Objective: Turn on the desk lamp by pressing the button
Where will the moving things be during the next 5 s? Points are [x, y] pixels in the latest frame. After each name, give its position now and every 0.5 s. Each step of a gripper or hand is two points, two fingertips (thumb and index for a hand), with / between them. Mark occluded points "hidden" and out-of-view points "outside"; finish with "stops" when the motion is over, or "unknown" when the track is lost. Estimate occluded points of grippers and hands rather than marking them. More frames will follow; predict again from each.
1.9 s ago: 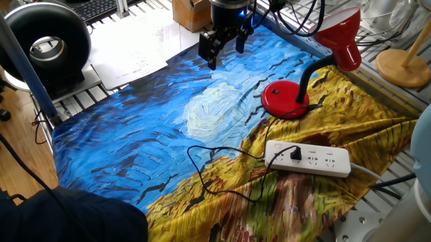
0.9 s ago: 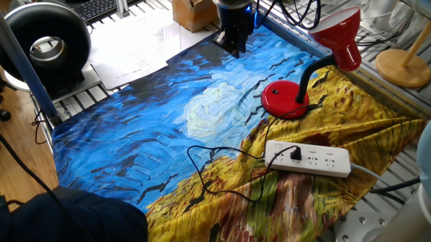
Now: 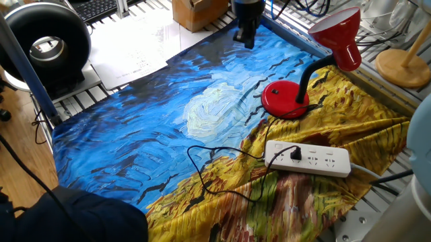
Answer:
red desk lamp: [312, 64] [312, 64] [312, 64] [312, 64] [312, 64] [312, 64] [312, 64] [312, 69] [310, 87] [239, 99] [196, 107]
black lamp power cord: [246, 165] [246, 165] [246, 165] [246, 165] [246, 165] [246, 165] [246, 165] [246, 165] [240, 168] [240, 173] [240, 176]
hand on the right: outside outside outside outside outside outside [296, 79]/[321, 87] [303, 83]/[315, 84] [284, 93]/[296, 99] [228, 115]/[246, 119] [198, 132]/[217, 133]
gripper: [248, 47]/[248, 47] [252, 42]/[252, 42] [268, 47]/[268, 46] [284, 45]/[284, 45] [282, 46]/[282, 45] [273, 50]/[273, 50] [269, 57]/[269, 57] [271, 61]/[271, 60] [272, 60]/[272, 60] [271, 63]/[271, 62] [254, 68]/[254, 68]

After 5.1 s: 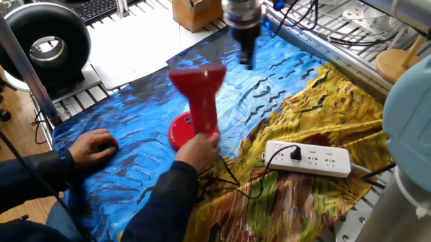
hand on the right: [201, 134]/[217, 134] [194, 130]/[207, 126] [193, 130]/[206, 126] [189, 137]/[203, 132] [172, 161]/[185, 156] [173, 160]/[182, 159] stops
gripper: [249, 68]/[249, 68] [212, 80]/[212, 79] [200, 90]/[201, 90] [210, 95]/[210, 95] [214, 94]/[215, 94] [211, 91]/[212, 91] [205, 100]/[205, 100] [203, 109]/[203, 108] [202, 113]/[203, 112] stops

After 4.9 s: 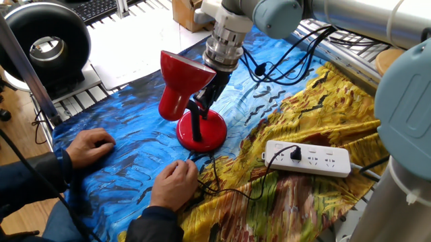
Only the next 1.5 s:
gripper: [202, 114]/[202, 114] [205, 112]/[205, 112] [214, 105]/[214, 105] [229, 92]/[229, 92]

